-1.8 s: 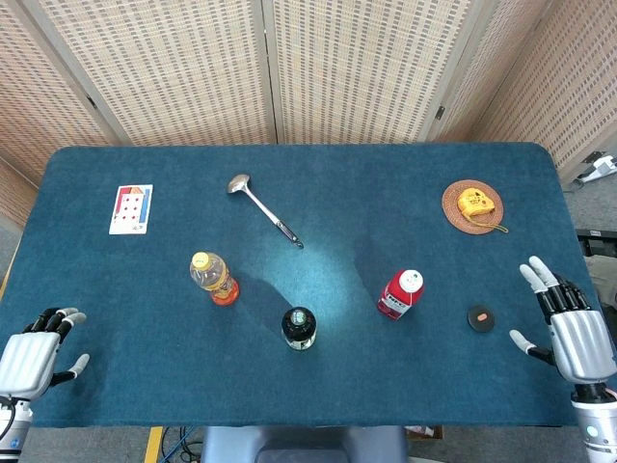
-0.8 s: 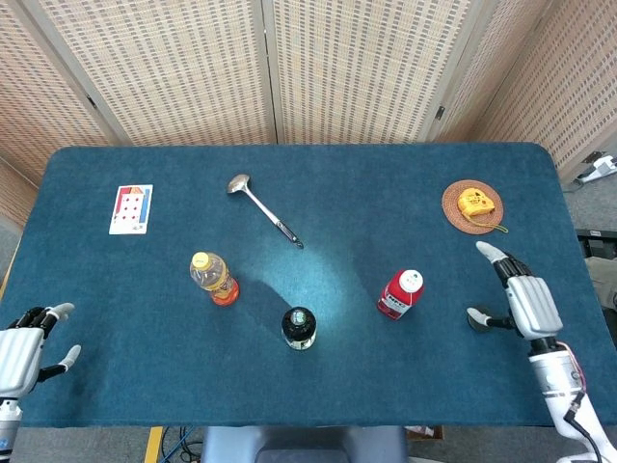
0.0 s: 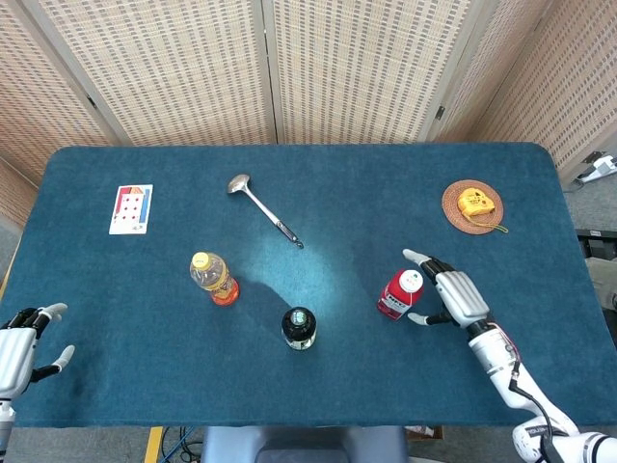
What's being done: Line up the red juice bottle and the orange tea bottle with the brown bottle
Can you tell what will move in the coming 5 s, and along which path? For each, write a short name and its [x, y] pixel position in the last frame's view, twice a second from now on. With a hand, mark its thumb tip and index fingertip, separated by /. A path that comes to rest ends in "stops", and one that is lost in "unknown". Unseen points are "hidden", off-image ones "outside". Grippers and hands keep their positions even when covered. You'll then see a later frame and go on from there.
red juice bottle: [400, 294] [398, 293] [396, 295] [389, 310] [385, 323] [385, 327] stops
left robot hand: [72, 348]/[66, 307] [71, 349]/[64, 308] [70, 349]/[64, 308] [71, 350]/[64, 308] [72, 351]/[65, 309] [72, 351]/[66, 310] [72, 351]/[66, 310] [76, 353]/[70, 312] [92, 347]/[86, 304] [123, 326]/[110, 272] [156, 309]/[137, 248]
right robot hand: [409, 315]/[405, 252] [396, 315]/[389, 254] [393, 315]/[384, 264] [386, 332]/[379, 289] [384, 345]/[376, 304] [384, 350]/[372, 307] [387, 350]/[373, 287] [416, 343]/[405, 277] [468, 349]/[465, 284] [500, 360]/[504, 295] [505, 362]/[510, 297]

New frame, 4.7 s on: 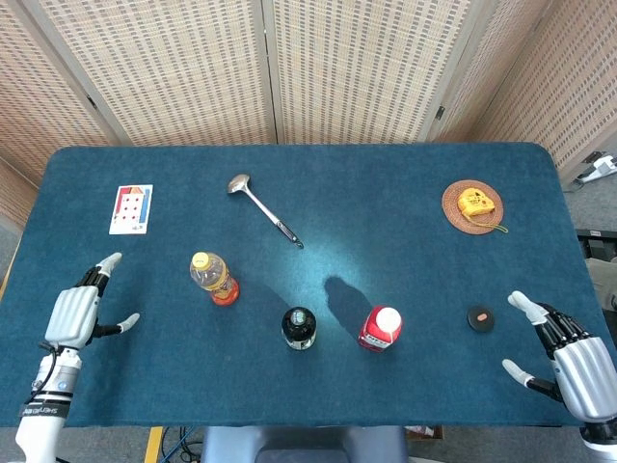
orange tea bottle: [214, 278] [214, 278] [214, 278] [214, 278] [214, 278] [213, 282] [211, 287] [214, 302] [219, 316] [220, 322] [217, 326]
left robot hand: [138, 315]/[120, 255] [169, 305]/[149, 244] [196, 299]/[178, 240] [214, 296]/[199, 241] [224, 293]/[215, 247] [229, 291]/[221, 253] [228, 294]/[220, 258] [233, 312]/[226, 274] [238, 327]/[233, 288] [238, 333]/[234, 294] [236, 338]/[233, 298]

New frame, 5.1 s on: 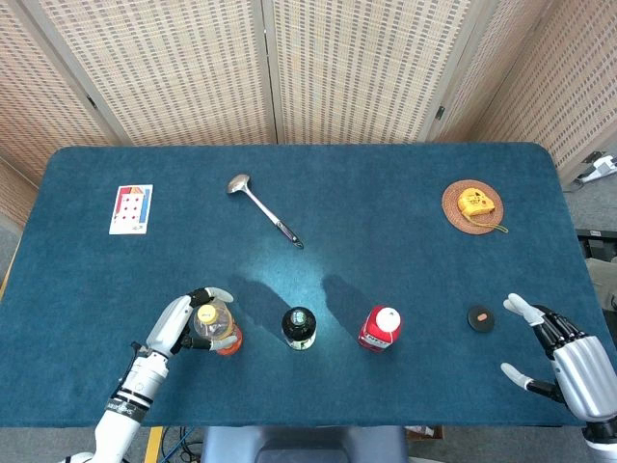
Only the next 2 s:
left robot hand: [236, 339]/[232, 299] [236, 340]/[230, 284] [232, 343]/[218, 273] [212, 351]/[201, 281] [171, 354]/[164, 285]
right robot hand: [503, 366]/[505, 303] [504, 366]/[507, 303] [502, 367]/[504, 304] [502, 367]/[504, 304] [514, 360]/[522, 299]

